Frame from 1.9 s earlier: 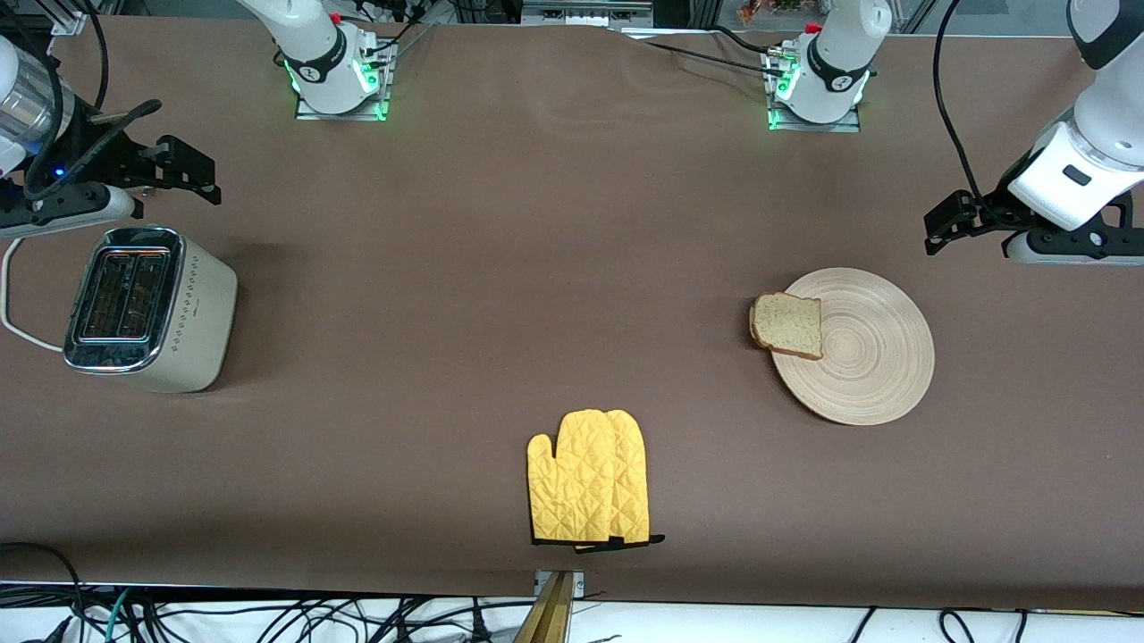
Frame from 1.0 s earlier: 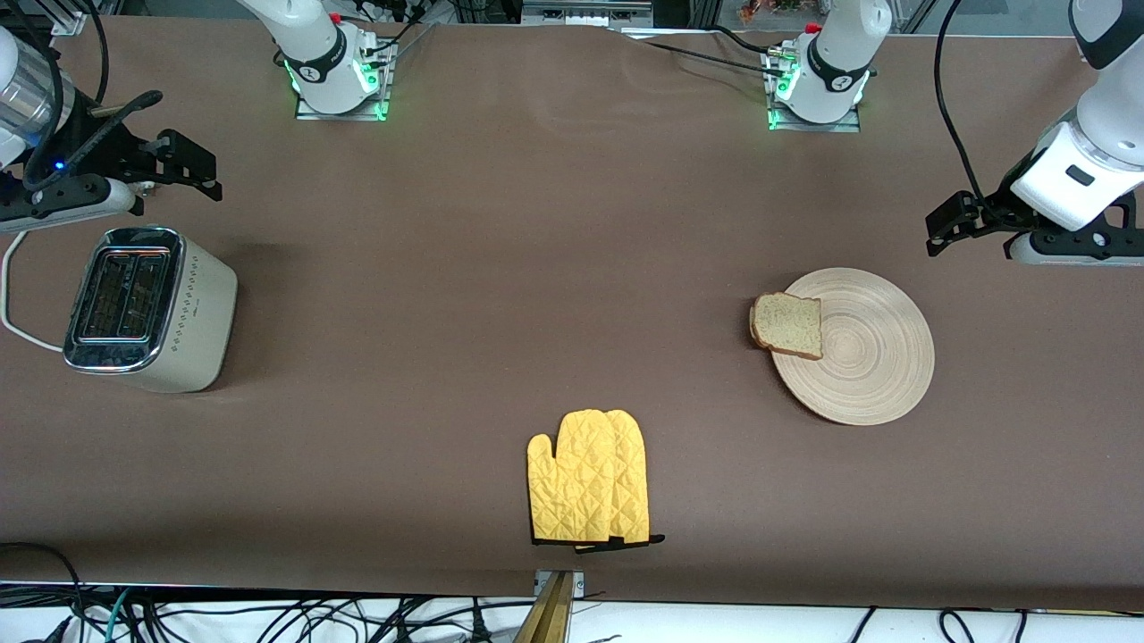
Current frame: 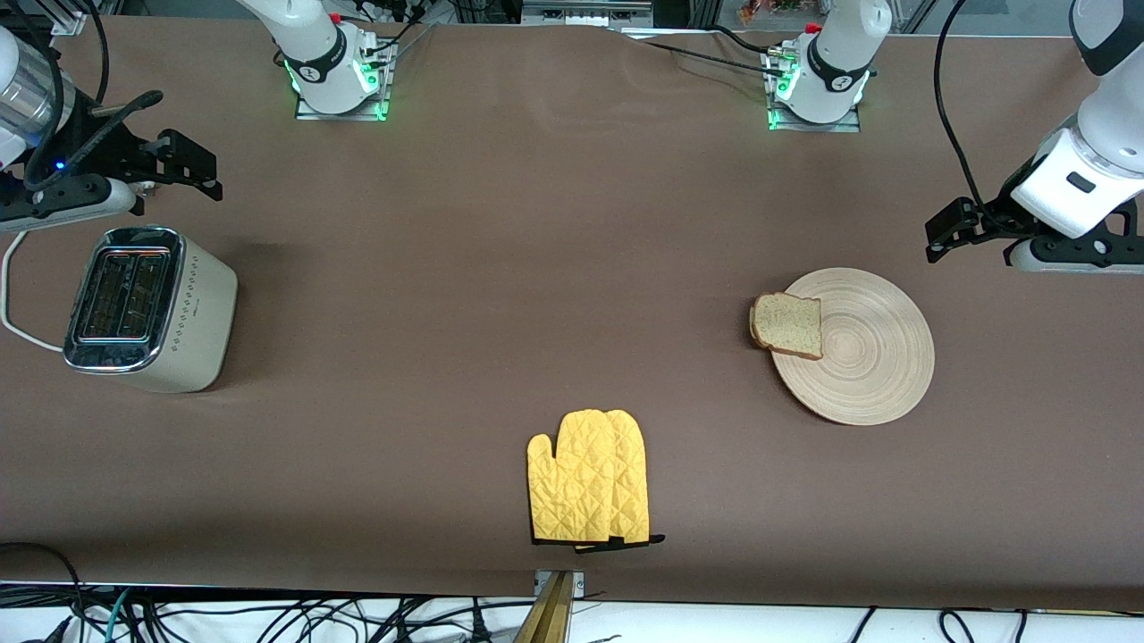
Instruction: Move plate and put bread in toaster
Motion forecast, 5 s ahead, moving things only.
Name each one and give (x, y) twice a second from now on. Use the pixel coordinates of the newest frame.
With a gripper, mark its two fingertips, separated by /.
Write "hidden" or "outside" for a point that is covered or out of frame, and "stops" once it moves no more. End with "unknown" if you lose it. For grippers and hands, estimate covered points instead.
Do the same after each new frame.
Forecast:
round wooden plate: (853, 347) (853, 347) (853, 347) (853, 347) (853, 347) (853, 347) (853, 347) (839, 347) (816, 347) (715, 353) (628, 341)
slice of bread: (786, 325) (786, 325) (786, 325) (786, 325) (786, 325) (786, 325) (785, 325) (771, 323) (750, 320) (651, 326) (567, 315)
robot's left gripper: (932, 256)/(1003, 257) (944, 259)/(1014, 259) (983, 275)/(1034, 269) (979, 297)/(1010, 303) (952, 312)/(965, 324) (919, 326)/(924, 336) (897, 331)/(899, 336) (899, 333)/(899, 334) (869, 335)/(869, 337) (773, 356)/(773, 357) (670, 331)/(671, 332)

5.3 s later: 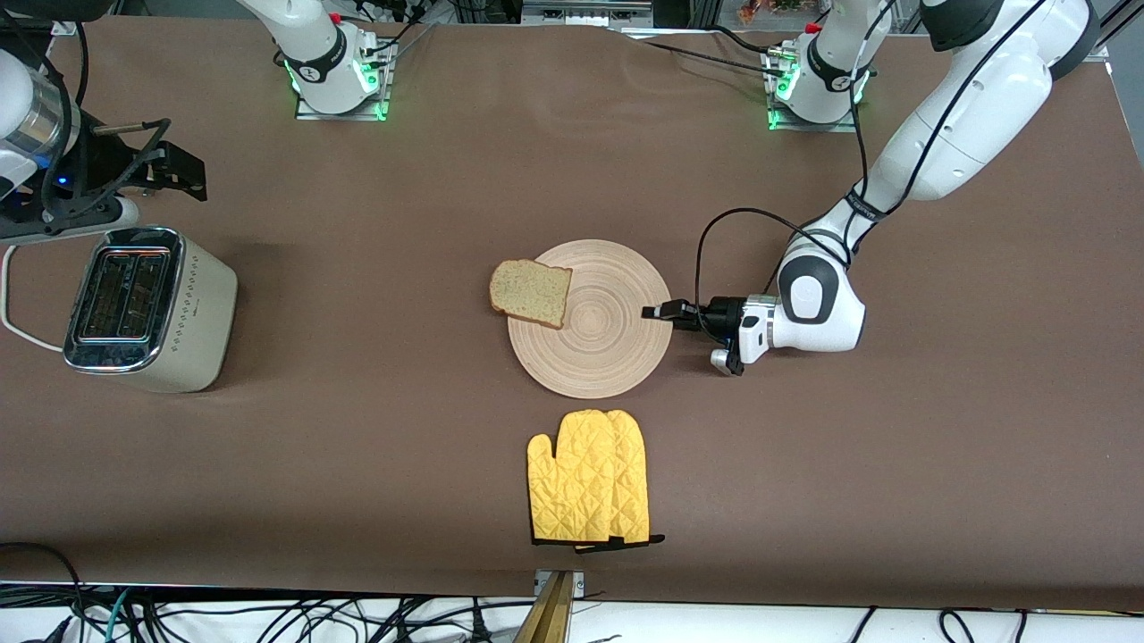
slice of bread: (531, 291) (536, 291) (538, 291) (538, 291) (538, 291) (538, 291) (538, 291) (541, 293) (500, 281) (372, 268) (234, 275)
robot's left gripper: (644, 312)/(645, 314) (649, 312)/(657, 319) (755, 312)/(772, 338) (842, 297)/(879, 327) (925, 266)/(993, 287) (977, 288)/(1047, 295) (971, 259)/(1045, 268) stops
robot's right gripper: (126, 205)/(200, 194) (139, 211)/(212, 199) (214, 227)/(275, 212) (358, 283)/(405, 277) (455, 274)/(495, 273) (478, 279)/(515, 281) (495, 282)/(514, 284) (511, 286)/(514, 286) (483, 275)/(486, 275) (329, 251)/(333, 250) (183, 271)/(188, 270)

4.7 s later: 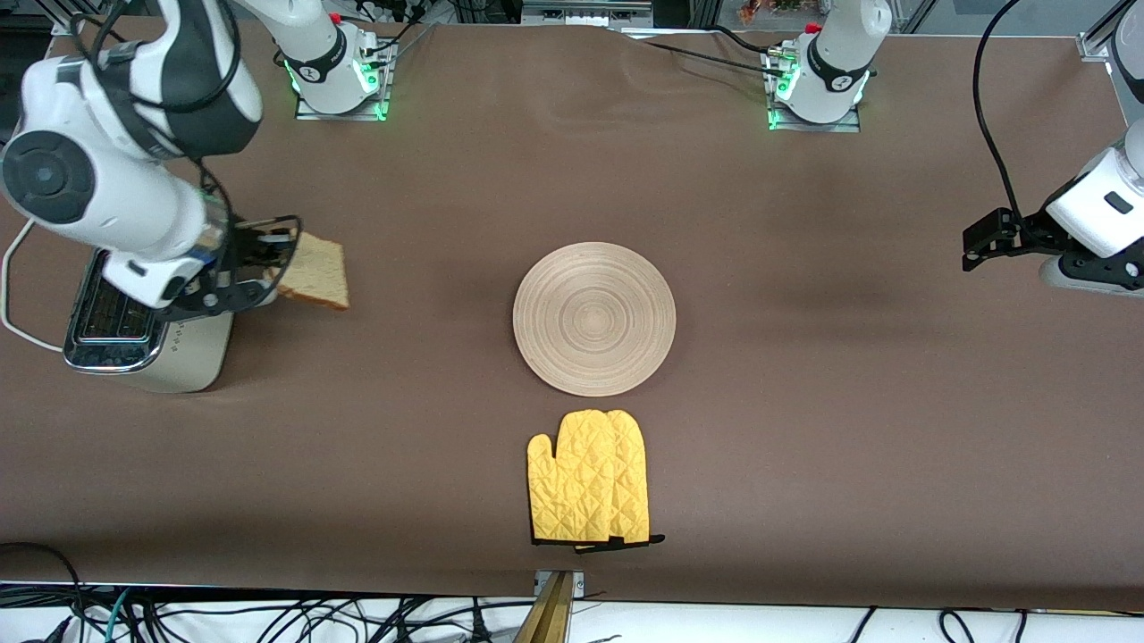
slice of bread: (309, 271) (180, 277) (106, 263) (97, 267) (105, 279) (107, 291) (111, 300) (121, 299) stops
robot's right gripper: (270, 262)/(275, 261) (133, 270)/(138, 270) (54, 253)/(60, 253) (50, 258)/(56, 257) (64, 280)/(69, 279) (54, 301)/(60, 300) (75, 305)/(80, 305) (101, 314)/(123, 314) (99, 311)/(172, 307) (110, 259)/(183, 250) (91, 271)/(163, 262)

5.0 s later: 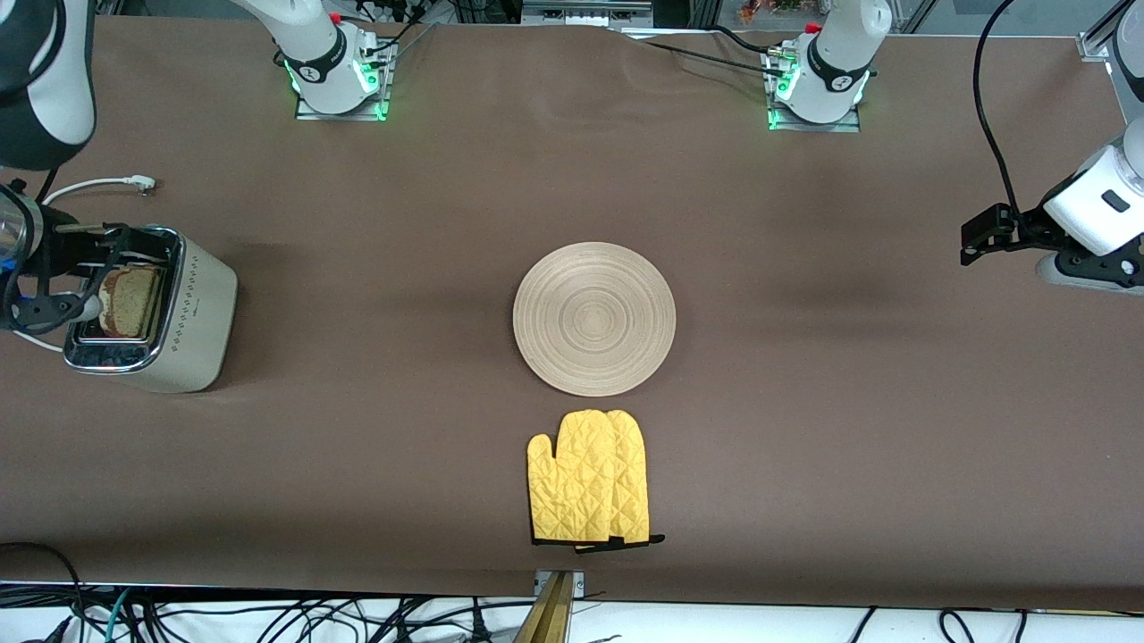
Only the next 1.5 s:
robot's right gripper: (90, 272)/(162, 263) (76, 293)/(146, 283) (98, 252)/(173, 238) (126, 221)/(199, 203)

